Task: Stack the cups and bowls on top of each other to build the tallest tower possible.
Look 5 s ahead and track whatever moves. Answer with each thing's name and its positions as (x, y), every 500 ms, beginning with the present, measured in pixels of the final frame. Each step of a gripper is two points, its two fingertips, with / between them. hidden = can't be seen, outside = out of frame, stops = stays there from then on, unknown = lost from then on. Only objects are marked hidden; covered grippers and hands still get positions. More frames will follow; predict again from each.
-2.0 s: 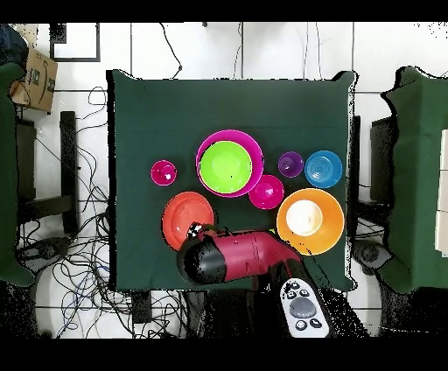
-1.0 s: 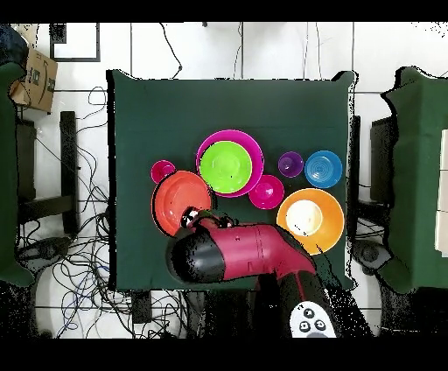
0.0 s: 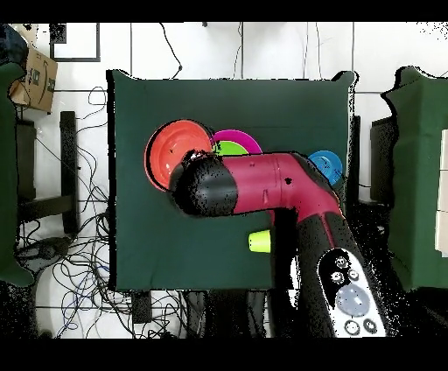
red-orange bowl: (181, 156) (190, 143) (202, 141) (209, 141) (205, 139) (211, 139) (234, 148) (234, 153) (229, 159) (227, 168) (225, 173)
gripper: (213, 159)/(213, 159) (224, 146)/(224, 146) (233, 144)/(233, 144) (239, 143)/(239, 143) (235, 140)/(235, 140) (247, 144)/(247, 144) (266, 152)/(266, 152) (263, 155)/(263, 155) (257, 163)/(257, 163) (257, 170)/(257, 170) (254, 175)/(254, 175)

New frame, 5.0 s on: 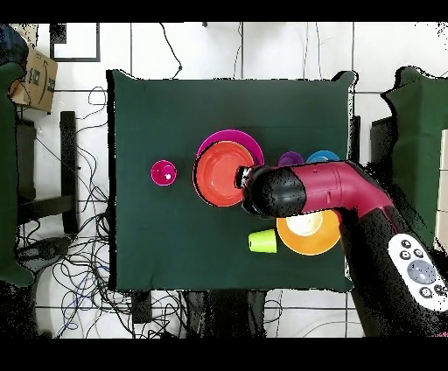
gripper: (254, 174)/(254, 174) (251, 169)/(251, 169) (250, 171)/(250, 171) (251, 171)/(251, 171) (247, 171)/(247, 171) (245, 174)/(245, 174) (247, 176)/(247, 176) (248, 177)/(248, 177) (249, 176)/(249, 176) (241, 176)/(254, 178) (238, 180)/(250, 182)

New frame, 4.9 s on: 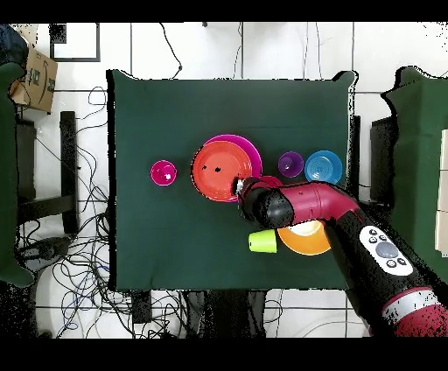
gripper: (238, 179)/(251, 181) (239, 180)/(252, 182) (244, 175)/(257, 177) (253, 166)/(267, 169) (257, 162)/(272, 166) (248, 164)/(264, 167) (235, 161)/(251, 163) (239, 161)/(255, 163) (240, 159)/(255, 162) (248, 155)/(263, 158) (257, 160)/(271, 163)

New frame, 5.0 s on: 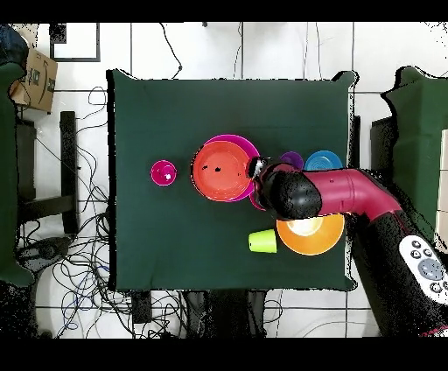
gripper: (257, 160)/(271, 163) (262, 166)/(276, 170) (269, 160)/(283, 164) (273, 158)/(287, 162) (272, 161)/(286, 165) (271, 162)/(284, 165) (269, 159)/(283, 162) (274, 154)/(288, 157) (289, 144)/(303, 147) (295, 139)/(308, 141) (296, 136)/(309, 138)

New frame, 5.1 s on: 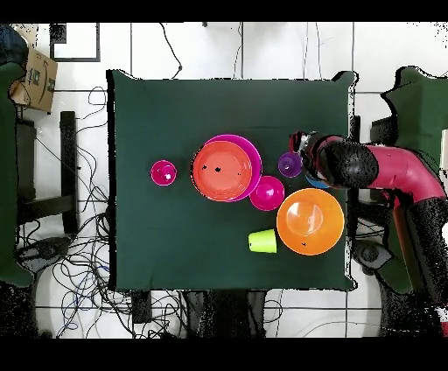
gripper: (296, 135)/(309, 138) (298, 135)/(311, 138) (305, 136)/(318, 139) (312, 138)/(325, 141) (316, 147)/(329, 150) (314, 160)/(327, 163) (312, 168)/(324, 172) (311, 170)/(322, 173) (311, 169)/(323, 172) (317, 165)/(329, 168) (316, 164)/(328, 167)

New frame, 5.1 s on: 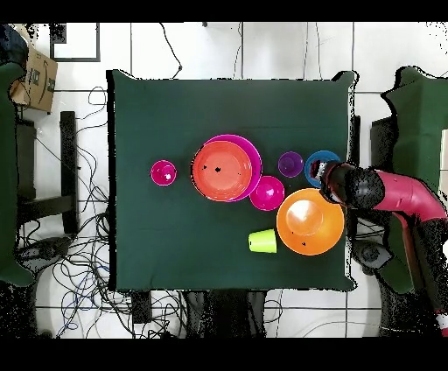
gripper: (316, 164)/(328, 167) (315, 164)/(327, 167) (313, 161)/(325, 164) (310, 156)/(322, 159) (311, 157)/(323, 159) (305, 158)/(318, 160) (301, 160)/(313, 162) (303, 164)/(315, 167) (303, 164)/(314, 167) (309, 167)/(310, 167) (309, 167)/(310, 167)

